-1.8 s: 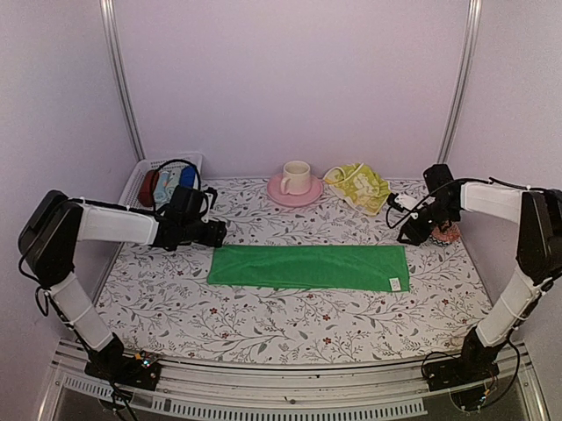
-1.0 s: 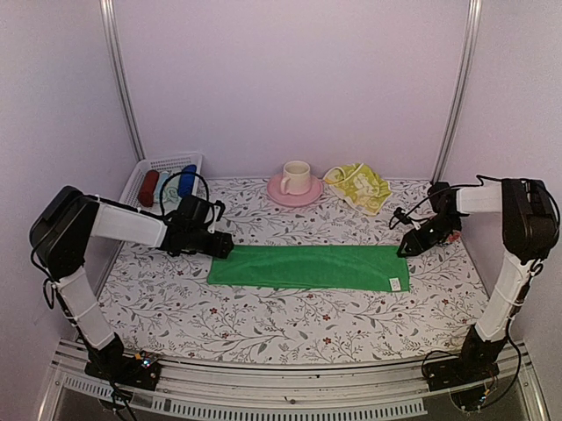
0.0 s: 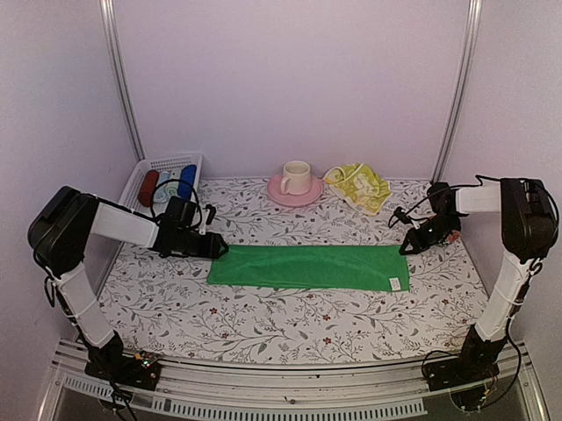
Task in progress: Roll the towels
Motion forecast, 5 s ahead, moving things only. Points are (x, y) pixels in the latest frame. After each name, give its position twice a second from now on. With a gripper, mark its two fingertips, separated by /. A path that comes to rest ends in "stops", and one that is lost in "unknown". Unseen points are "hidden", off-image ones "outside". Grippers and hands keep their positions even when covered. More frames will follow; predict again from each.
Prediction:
robot's left gripper: (213, 248)/(227, 249) (212, 248)/(224, 249) (213, 244)/(219, 245) (213, 242)/(218, 242) (199, 240)/(221, 243) (212, 240)/(224, 243) (219, 241)/(230, 244) (214, 239)/(230, 244) (241, 224)/(260, 232) (283, 249)/(298, 259) (286, 254)/(301, 262)
robot's right gripper: (401, 252)/(401, 252) (401, 247)/(401, 247) (403, 233)/(403, 233) (405, 234)/(406, 234) (406, 232)/(412, 229) (388, 249)/(390, 246) (385, 266)/(387, 264) (388, 270)/(390, 267) (357, 196)/(359, 194) (321, 223)/(321, 223) (317, 240)/(317, 240)

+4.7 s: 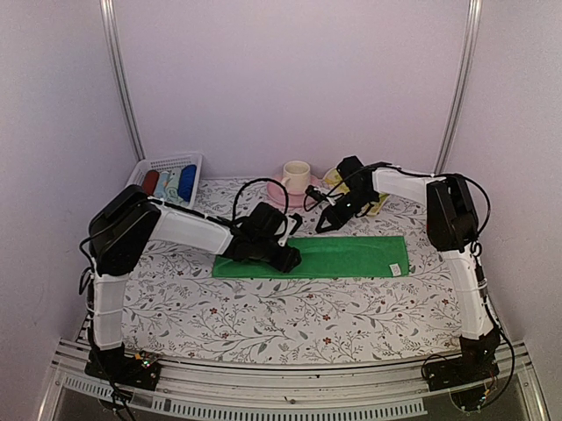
robot's left gripper: (284, 253)/(300, 262) (288, 256)/(303, 265) (294, 257)/(308, 269) (299, 262)/(308, 274) (299, 269)/(306, 279) (302, 272)/(305, 275) (300, 272)/(303, 276) (303, 273)/(303, 273) (301, 276)/(302, 277) (285, 252)/(301, 271) (249, 229)/(260, 233)
robot's right gripper: (318, 231)/(318, 231) (317, 242)/(317, 242) (317, 242)/(317, 242) (317, 242)/(317, 242) (317, 242)/(317, 242) (317, 242)/(317, 242) (318, 242)/(318, 242) (318, 242)/(318, 242) (318, 242)/(319, 242) (316, 242)/(322, 239) (362, 231)/(368, 227)

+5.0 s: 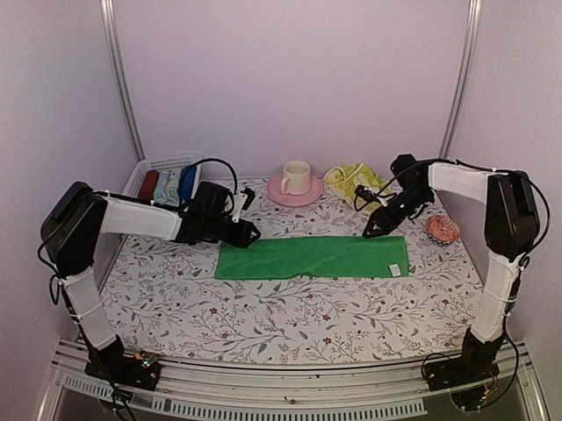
robot's left gripper: (249, 232)/(260, 236) (243, 246)/(253, 249) (237, 241)/(249, 246) (225, 229)/(249, 237) (238, 251)/(251, 257) (238, 261)/(249, 266) (231, 262)/(250, 270) (233, 240)/(260, 251) (241, 218)/(259, 225) (269, 223)/(281, 229) (267, 231)/(279, 237)
robot's right gripper: (363, 237)/(369, 233) (367, 263)/(371, 259) (371, 265)/(377, 260) (373, 254)/(380, 246) (384, 235)/(386, 234) (388, 241)/(390, 240) (385, 235)/(393, 232) (398, 237)/(408, 233) (395, 249)/(400, 248) (388, 261)/(391, 260) (390, 266)/(394, 264)

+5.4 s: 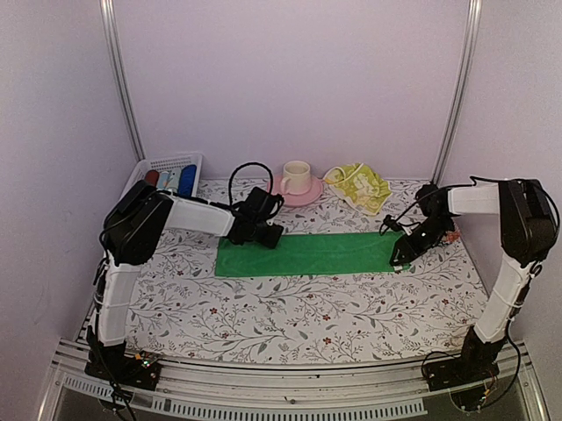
green towel: (312, 254) (312, 254) (312, 254) (312, 254) (312, 254) (346, 249) (326, 249) (308, 250) (302, 251) stops
robot's left gripper: (261, 228)/(278, 236) (253, 208)/(278, 219) (231, 232)/(259, 245) (221, 228)/(250, 240) (211, 227)/(242, 238) (193, 244)/(224, 255) (193, 249)/(223, 260) (196, 248)/(225, 259) stops
robot's right gripper: (392, 263)/(399, 259) (404, 241)/(417, 238) (401, 252)/(413, 250) (395, 250)/(403, 249) (400, 248)/(401, 248) (423, 222)/(424, 222) (358, 202)/(359, 201) (301, 217)/(301, 216) (287, 236)/(288, 236) (281, 232)/(282, 232) (279, 236)/(280, 236)

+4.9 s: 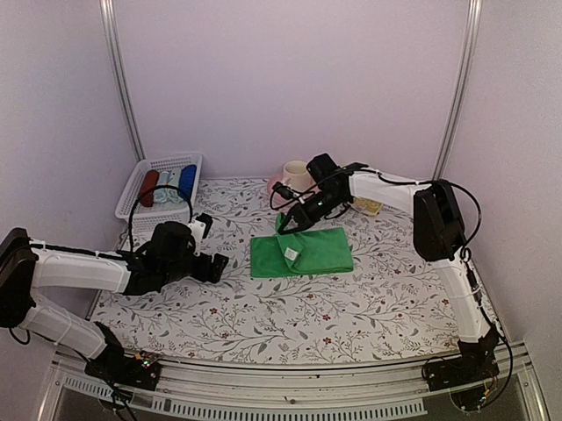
robot's left gripper: (198, 249)/(227, 260) (199, 249)/(228, 261) (218, 241)/(246, 248) (248, 250)/(270, 251) (256, 256)/(273, 256) (257, 262)/(268, 262) (259, 264)/(260, 264) (251, 266)/(257, 266) (243, 244)/(256, 244) (245, 235)/(258, 236) (244, 236)/(260, 238)
robot's right gripper: (280, 234)/(280, 233) (267, 243)/(269, 242) (281, 222)/(281, 217) (322, 229)/(329, 221) (321, 238)/(329, 231) (323, 239)/(330, 232) (324, 239)/(332, 233) (326, 242)/(333, 235) (325, 233)/(330, 226) (326, 247)/(330, 238) (321, 261)/(323, 252)

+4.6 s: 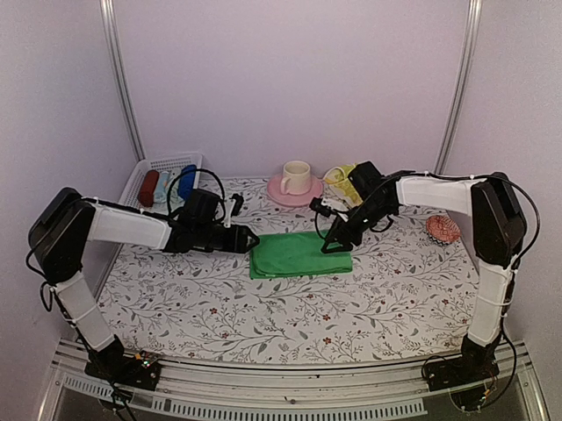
robot's left gripper: (244, 240)/(258, 241) (248, 236)/(261, 237) (247, 240)/(256, 241) (241, 237)/(251, 239) (229, 223)/(251, 227) (259, 228)/(267, 231) (263, 261)/(265, 261) (256, 273)/(256, 273) (240, 256)/(254, 257) (251, 229)/(264, 230) (248, 238)/(260, 239)
robot's right gripper: (323, 252)/(326, 242) (321, 261)/(324, 252) (322, 262)/(324, 255) (327, 275)/(329, 268) (325, 271)/(326, 262) (328, 229)/(331, 223) (329, 237)/(333, 234) (329, 243)/(335, 240) (329, 232)/(334, 228) (336, 248)/(336, 245) (338, 268)/(340, 267)

